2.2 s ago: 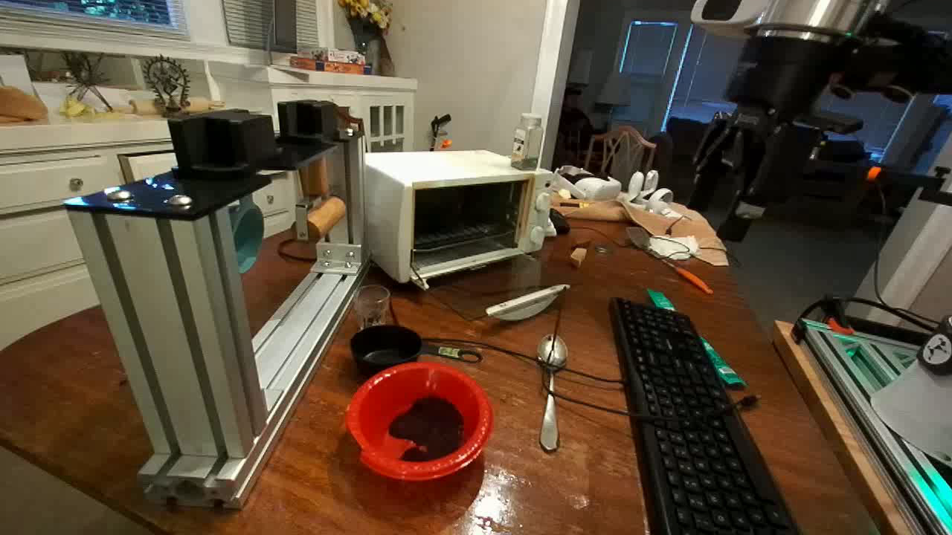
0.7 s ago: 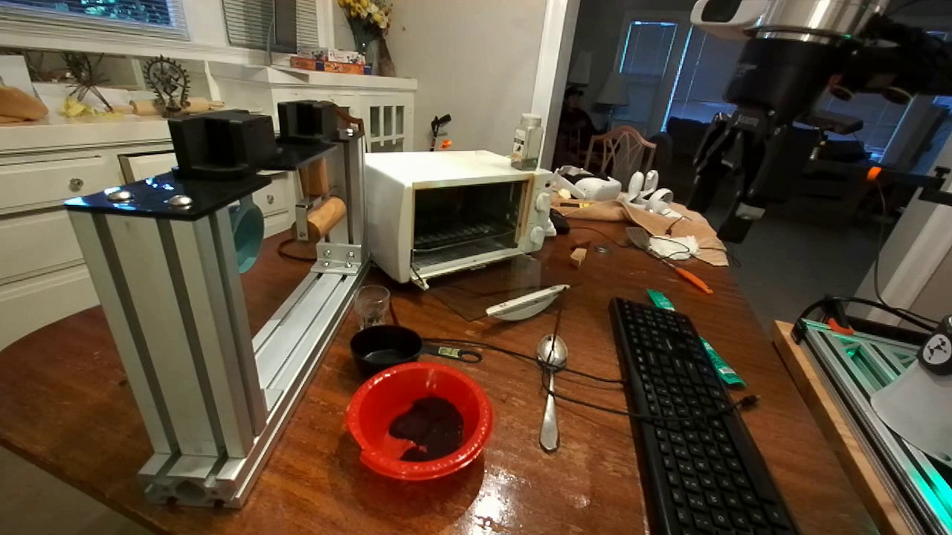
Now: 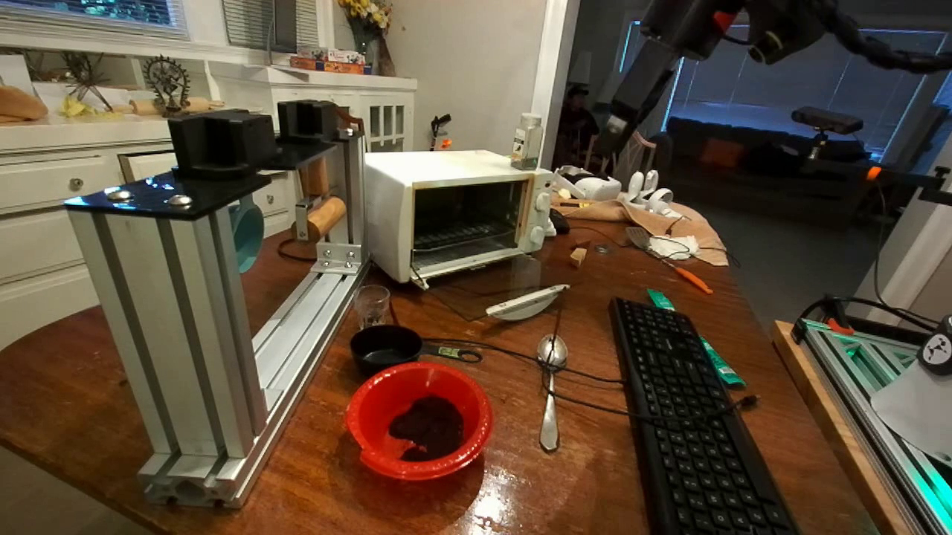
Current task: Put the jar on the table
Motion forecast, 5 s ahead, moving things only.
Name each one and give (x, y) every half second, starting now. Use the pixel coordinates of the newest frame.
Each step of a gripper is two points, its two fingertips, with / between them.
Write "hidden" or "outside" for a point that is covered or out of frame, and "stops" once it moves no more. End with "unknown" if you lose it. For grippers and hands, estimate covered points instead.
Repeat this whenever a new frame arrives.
gripper: (610, 150)/(599, 156) (577, 125)/(548, 119) (564, 107)/(530, 97) (557, 105)/(523, 96) (545, 98)/(508, 88) (551, 102)/(514, 96) (556, 109)/(520, 105) (549, 115)/(515, 106) (547, 114)/(516, 107) (547, 121)/(517, 118) (545, 130)/(521, 130)

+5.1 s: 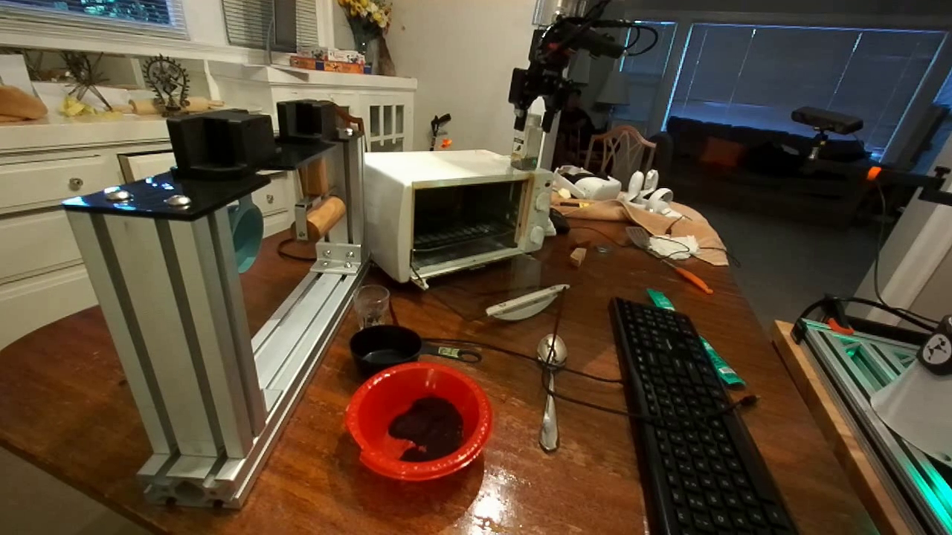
clear spice jar: (527, 141) (543, 131) (560, 121) (576, 114) (576, 145) (582, 172) (586, 184) (587, 189) (592, 197) (591, 202) (589, 205)
gripper: (545, 132)/(521, 131) (536, 137)/(521, 137) (553, 113)/(538, 112) (590, 109)/(574, 106) (588, 140)/(570, 136) (591, 170)/(574, 166) (597, 177)/(580, 172) (597, 183)/(580, 179) (605, 192)/(588, 189) (603, 202)/(588, 199) (599, 206)/(581, 201)

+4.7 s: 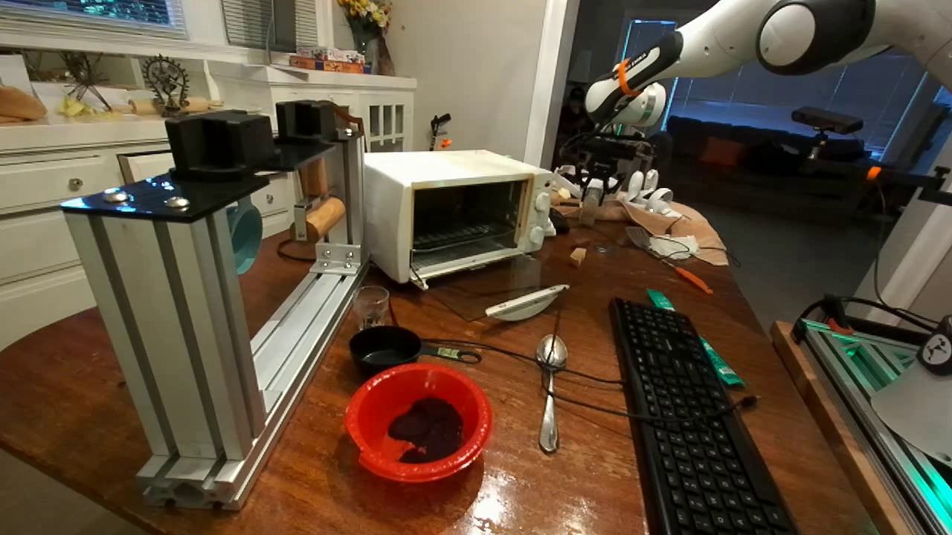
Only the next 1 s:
gripper: (601, 204)/(585, 201) (599, 203)/(576, 198) (604, 186)/(574, 180)

